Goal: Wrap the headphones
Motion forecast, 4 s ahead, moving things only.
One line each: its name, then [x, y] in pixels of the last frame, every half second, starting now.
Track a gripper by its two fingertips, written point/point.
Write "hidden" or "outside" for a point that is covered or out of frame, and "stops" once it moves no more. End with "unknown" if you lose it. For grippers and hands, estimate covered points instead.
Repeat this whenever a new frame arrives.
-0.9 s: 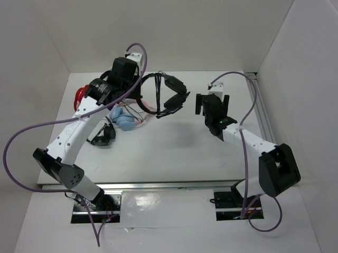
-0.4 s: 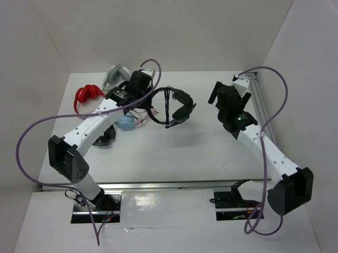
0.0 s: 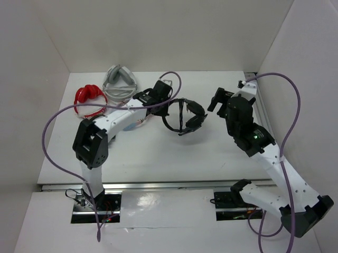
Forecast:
black headset with wrapped cable: [184, 116] [188, 108] [185, 99] [176, 87] [171, 85] stops
robot's left gripper: [164, 113]/[164, 113] [176, 107]/[176, 107] [168, 102]/[168, 102] [159, 94]/[159, 94] [151, 92]/[161, 86] [149, 93]/[161, 86] [139, 105]/[157, 104] [97, 148]/[113, 149] [97, 151]/[114, 151]
robot's right gripper: [213, 98]/[233, 104] [217, 104]/[238, 109] [218, 105]/[238, 110] [216, 109]/[236, 114] [211, 112]/[232, 115] [210, 114]/[230, 116] [200, 119]/[221, 118] [207, 126]/[225, 124] [209, 133]/[227, 132]

